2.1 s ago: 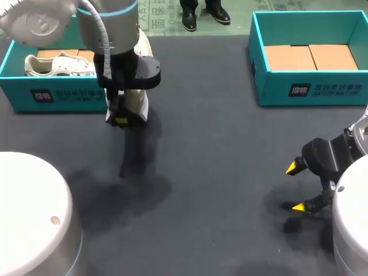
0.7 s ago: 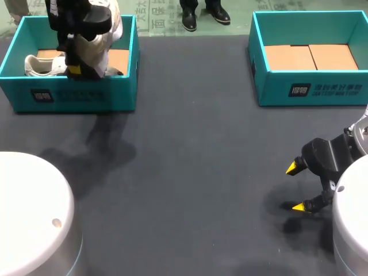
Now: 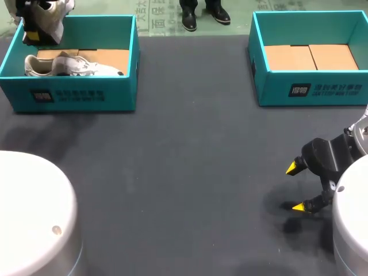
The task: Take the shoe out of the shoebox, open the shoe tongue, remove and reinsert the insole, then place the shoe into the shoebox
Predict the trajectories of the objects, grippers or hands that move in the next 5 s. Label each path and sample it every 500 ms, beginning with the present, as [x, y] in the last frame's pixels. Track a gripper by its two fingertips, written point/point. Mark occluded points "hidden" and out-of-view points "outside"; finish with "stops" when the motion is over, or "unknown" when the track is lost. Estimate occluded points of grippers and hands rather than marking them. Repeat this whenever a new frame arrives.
beige sneaker: [48, 18] [45, 15] [41, 13] [35, 12] [37, 11] [40, 10] [46, 9] [52, 9] [60, 12] [67, 18] [72, 25]
robot's left gripper: [37, 33]/[35, 37] [35, 23]/[33, 27] [27, 22]/[25, 25] [12, 15]/[8, 18] [3, 6]/outside [2, 7]/outside outside outside [11, 1]/[5, 1] [22, 8]/[16, 7] [29, 19]/[23, 18]

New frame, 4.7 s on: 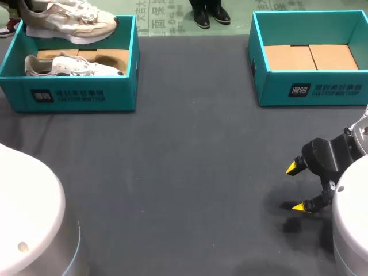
beige sneaker: [69, 21] [74, 28] [78, 34] [81, 41] [82, 44] [84, 47] stops
robot's left gripper: [25, 13]/[19, 12] [31, 22]/[26, 21] [37, 30]/[31, 29] [40, 36]/[35, 35] [43, 43]/[37, 42] [45, 45]/[40, 45] [48, 48]/[39, 47] [51, 40]/[32, 40] [52, 26]/[25, 27] [42, 18]/[13, 19] [35, 22]/[4, 21]

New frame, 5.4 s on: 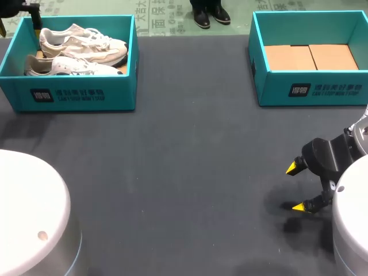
white sneaker with navy logo: [74, 72] [74, 72] [74, 72] [74, 72] [74, 72] [74, 72] [74, 72] [75, 72] [75, 73] [72, 69] [69, 59]
robot's left gripper: [35, 34]/[5, 33] [35, 48]/[6, 45] [35, 59]/[13, 56] [38, 66]/[18, 64] [40, 72]/[20, 69] [42, 77]/[22, 74] [42, 79]/[23, 76] [33, 77]/[26, 76] [33, 76]/[27, 75] [28, 71]/[23, 71] [26, 59]/[20, 59]

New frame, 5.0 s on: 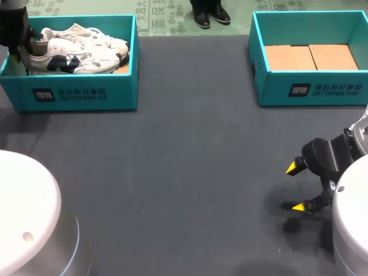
white sneaker with navy logo: [69, 59] [62, 41] [56, 28] [56, 33] [61, 46] [81, 76] [100, 102] [129, 141] [156, 171] [175, 177] [194, 183]
robot's left gripper: [26, 59]/[20, 59] [16, 41]/[10, 40] [4, 28]/outside outside [2, 43]/outside [24, 78]/[16, 77] [31, 90]/[23, 89] [69, 133]/[61, 131] [90, 156]/[83, 155] [112, 171]/[105, 169] [138, 173]/[132, 172]

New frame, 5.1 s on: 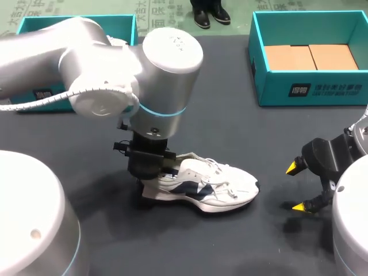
white sneaker with navy logo: [198, 184] [207, 187] [209, 186] stops
robot's left gripper: [142, 174]/[135, 173] [154, 177]/[148, 176] [155, 178]/[149, 177] [164, 178]/[144, 175] [170, 169]/[136, 167] [156, 155]/[120, 162] [142, 146]/[109, 161] [136, 138]/[108, 159] [132, 136]/[111, 161] [125, 148]/[113, 173] [122, 155]/[113, 183]

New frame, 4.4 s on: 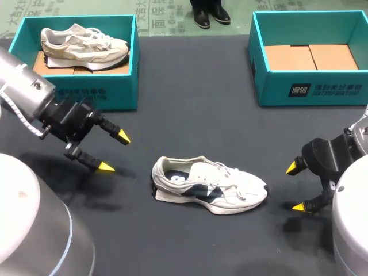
robot's left gripper: [127, 143]/[114, 168] [120, 154]/[111, 182] [130, 159]/[123, 186] [131, 162]/[124, 187] [140, 163]/[134, 188] [152, 164]/[147, 189] [162, 163]/[156, 187] [168, 166]/[162, 190] [172, 168]/[166, 193] [176, 170]/[171, 196] [181, 172]/[176, 197]

